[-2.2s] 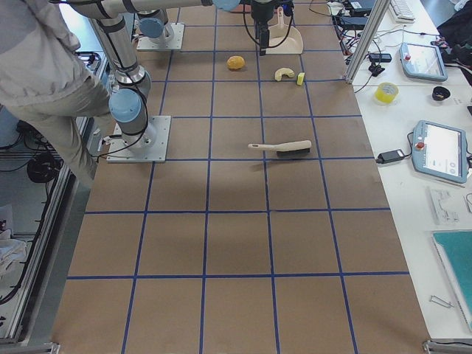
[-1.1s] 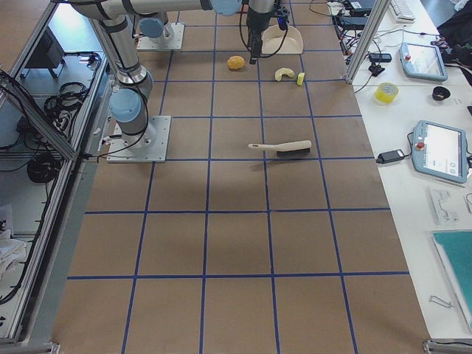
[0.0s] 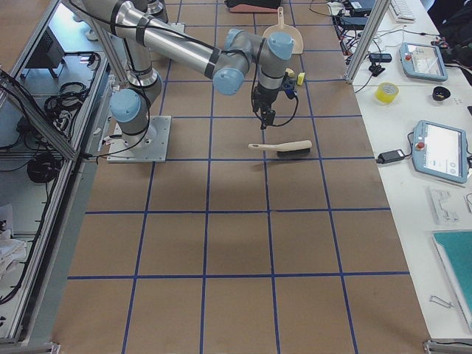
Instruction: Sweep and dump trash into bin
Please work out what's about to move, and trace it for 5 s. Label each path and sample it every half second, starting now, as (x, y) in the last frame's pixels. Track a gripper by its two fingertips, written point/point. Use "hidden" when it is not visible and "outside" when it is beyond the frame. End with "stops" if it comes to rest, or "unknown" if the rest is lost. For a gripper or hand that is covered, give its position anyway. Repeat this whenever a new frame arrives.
beige hand brush: (283, 148) (283, 148) (283, 148) (283, 148) (283, 147) (286, 135) (293, 116) (296, 96) (296, 83) (293, 83) (291, 82)
robot's left gripper: outside outside outside (278, 10)/(293, 9) (276, 16)/(290, 16) (273, 18)/(288, 19) (272, 19)/(285, 20) (277, 21)/(283, 21) (281, 17)/(287, 17) (283, 20)/(288, 20) (280, 27)/(286, 27)
robot's right gripper: (255, 113)/(262, 129) (253, 130)/(261, 146) (255, 140)/(262, 155) (254, 144)/(259, 155) (254, 147)/(257, 153) (255, 146)/(257, 151) (267, 120)/(270, 124) (272, 96)/(274, 99) (270, 80)/(271, 83) (266, 75)/(267, 77) (267, 79)/(267, 81)

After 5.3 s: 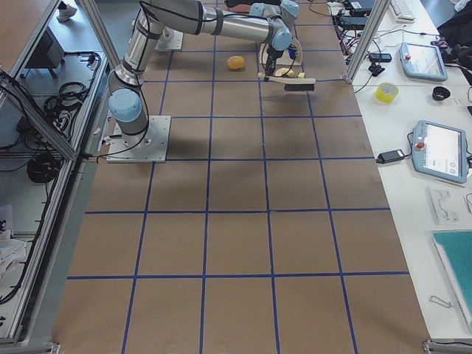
beige hand brush: (290, 82) (287, 83) (285, 74) (282, 64) (282, 58) (284, 58) (287, 58) (268, 65) (248, 71) (240, 66) (242, 62)
beige dustpan: (282, 49) (282, 49) (283, 48) (284, 48) (284, 48) (284, 48) (285, 48) (274, 40) (261, 33) (243, 37) (241, 40)
pale yellow curved piece: (284, 73) (284, 73) (283, 67) (283, 60) (283, 55) (283, 54) (283, 53) (274, 45) (261, 38) (242, 42) (242, 45)
small yellow sponge: (301, 78) (301, 78) hidden hidden hidden hidden (284, 44) (274, 37) (261, 31) (243, 35) (242, 38)
robot's left gripper: (279, 28)/(285, 29) (280, 29)/(285, 29) (281, 29)/(286, 29) (281, 28)/(286, 29) (281, 28)/(287, 29) (281, 28)/(287, 29) (282, 28)/(287, 28) (277, 24)/(282, 25) (260, 15)/(265, 16) (241, 17)/(246, 18) (236, 21)/(241, 21)
robot's right gripper: (265, 79)/(265, 82) (262, 80)/(262, 83) (259, 74)/(260, 77) (258, 64)/(258, 67) (259, 51)/(259, 54) (262, 46)/(262, 50) (264, 55)/(265, 58) (239, 61)/(239, 63) (223, 63)/(223, 66) (218, 58)/(217, 61) (217, 56)/(216, 59)

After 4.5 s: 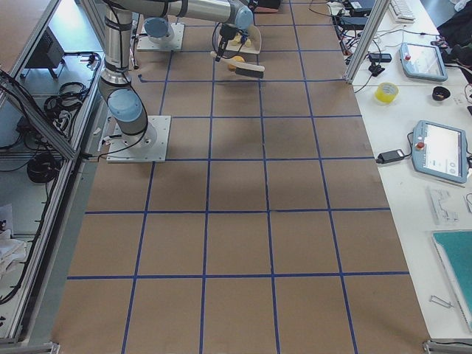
beige hand brush: (240, 66) (242, 63) (243, 59) (246, 55) (251, 52) (258, 52) (272, 61) (282, 80) (289, 105) (296, 131) (295, 140)
orange bread roll: (236, 63) (235, 60) (233, 58) (233, 56) (234, 54) (236, 51) (240, 47) hidden hidden hidden hidden
robot's left gripper: (241, 17)/(247, 18) (236, 20)/(241, 21) (237, 24)/(243, 24) (238, 24)/(243, 25) (238, 25)/(244, 25) (238, 25)/(244, 25) (241, 24)/(247, 25) (250, 13)/(255, 13) outside outside outside
robot's right gripper: (218, 58)/(217, 61) (217, 57)/(216, 59) (218, 55)/(217, 57) (224, 48)/(223, 51) (228, 44)/(227, 47) (234, 46)/(233, 49) (245, 58)/(245, 60) (263, 76)/(264, 78) (278, 104)/(279, 108) (271, 128)/(272, 133) (261, 139)/(261, 144)

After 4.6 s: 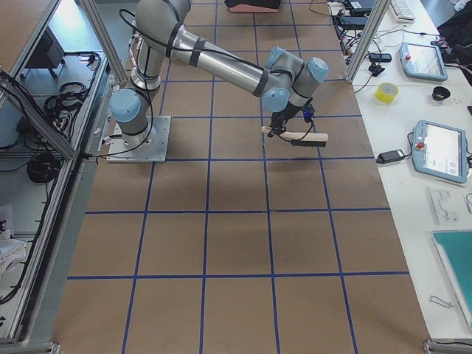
beige hand brush: (298, 137) (295, 141) (292, 144) stops
robot's right gripper: (268, 132)/(269, 137) (261, 141)/(261, 145) (260, 142)/(261, 146) (260, 142)/(260, 146) (260, 142)/(260, 147) (260, 143)/(261, 147) (260, 143)/(260, 147) (261, 144)/(262, 148) (263, 144)/(263, 149) (268, 140)/(269, 152) (272, 135)/(275, 150)

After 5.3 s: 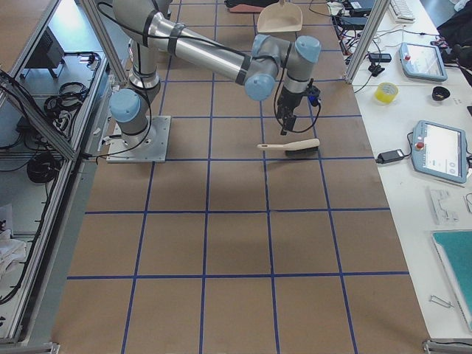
beige dustpan: (280, 15) (283, 23) (285, 32) (287, 39) (285, 40) stops
robot's left gripper: outside (281, 14)/(286, 14) (282, 23)/(287, 22) (283, 23)/(288, 23) (281, 25)/(286, 25) (280, 26)/(285, 26) (280, 25)/(285, 25) (280, 24)/(286, 24) (278, 25)/(284, 24) (278, 23)/(288, 23) (282, 1)/(293, 5)
robot's right gripper: (278, 120)/(282, 136) (276, 74)/(281, 89) (266, 44)/(271, 59) (269, 31)/(271, 45) stops

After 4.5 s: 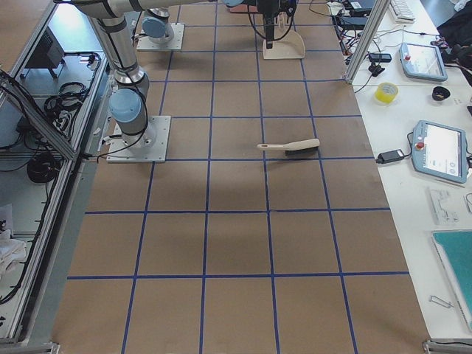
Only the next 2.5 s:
robot's left gripper: (277, 23)/(288, 23) (282, 3)/(293, 6) outside outside/(274, 4) outside outside

